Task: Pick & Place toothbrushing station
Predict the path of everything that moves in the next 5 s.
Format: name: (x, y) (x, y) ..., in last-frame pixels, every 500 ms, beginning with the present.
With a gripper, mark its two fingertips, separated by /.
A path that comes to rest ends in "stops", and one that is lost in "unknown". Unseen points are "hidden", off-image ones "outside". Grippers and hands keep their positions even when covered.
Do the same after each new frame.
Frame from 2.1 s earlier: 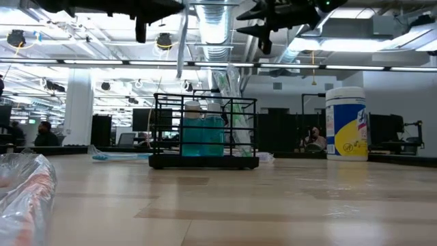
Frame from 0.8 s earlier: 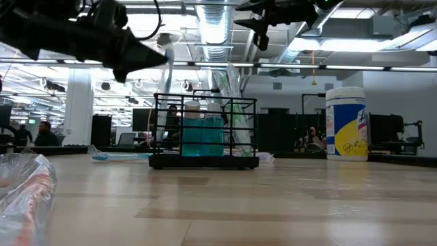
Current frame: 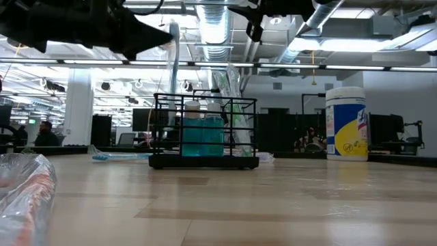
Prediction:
wrapped blue toothbrush: (173, 74) (160, 101) (162, 101) (166, 109) (167, 113) (167, 116) stops
wrapped blue toothbrush: (123, 156) (123, 156) (123, 156) (123, 156) (123, 156) (123, 156) (124, 156) (125, 156) (126, 156) (145, 135) (139, 15)
robot's left gripper: (172, 38)/(172, 38) (156, 72)/(156, 71) (159, 63)/(154, 53) (158, 88)/(160, 79) (161, 96)/(164, 87) (154, 123)/(156, 114) (181, 147)/(183, 140) (178, 158)/(179, 152) (176, 158)/(176, 158) (181, 108)/(181, 108) outside
robot's right gripper: outside/(229, 7) outside/(229, 7) outside/(229, 5) outside outside outside outside outside outside outside outside

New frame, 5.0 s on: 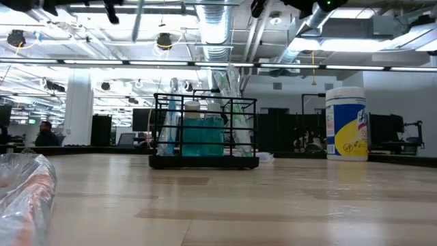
wrapped blue toothbrush: (139, 15) hidden (187, 14) (183, 30) (174, 39) (171, 46) (187, 46) (187, 67) (171, 86) (167, 98) (166, 101)
robot's left gripper: outside outside outside outside (172, 8)/(172, 8) (178, 18)/(178, 18) (194, 8)/(194, 8) (199, 29)/(199, 29) (177, 51)/(177, 51) (169, 63)/(169, 63) (167, 74)/(167, 69)

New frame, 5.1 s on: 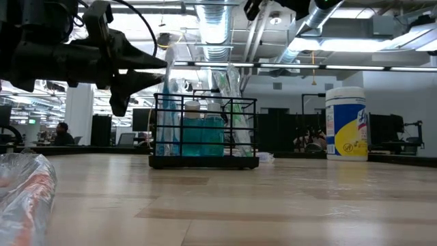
robot's left gripper: (167, 77)/(167, 66) (165, 61)/(164, 32) (155, 9)/outside (165, 40)/(165, 23) (110, 70)/(121, 56) (37, 103)/(66, 97) outside/(37, 126) (26, 131)/(52, 128) (23, 144)/(41, 142) outside/(18, 120) (0, 108)/(8, 97)

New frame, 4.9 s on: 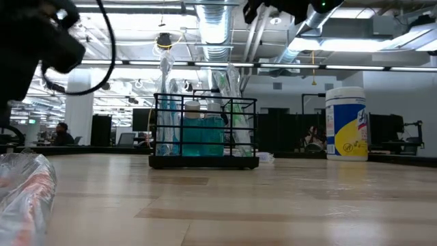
wrapped orange toothbrush: (8, 180) (8, 180) (8, 180) (8, 180) (11, 167) (38, 91) (147, 4) (189, 6) hidden hidden hidden
wrapped orange and grey toothbrush: (30, 201) (30, 201) (30, 201) (30, 201) (30, 201) (58, 201) (66, 202) stops
robot's left gripper: outside/(16, 103) outside (5, 106)/outside outside outside outside outside outside outside outside outside

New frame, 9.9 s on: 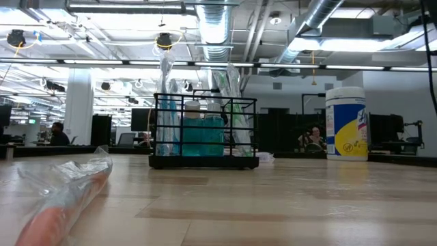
wrapped orange toothbrush: hidden hidden hidden hidden hidden hidden hidden hidden hidden (182, 27) (183, 37)
robot's left gripper: outside outside outside outside outside outside outside outside (164, 11)/(164, 11) outside (185, 1)/(185, 1)

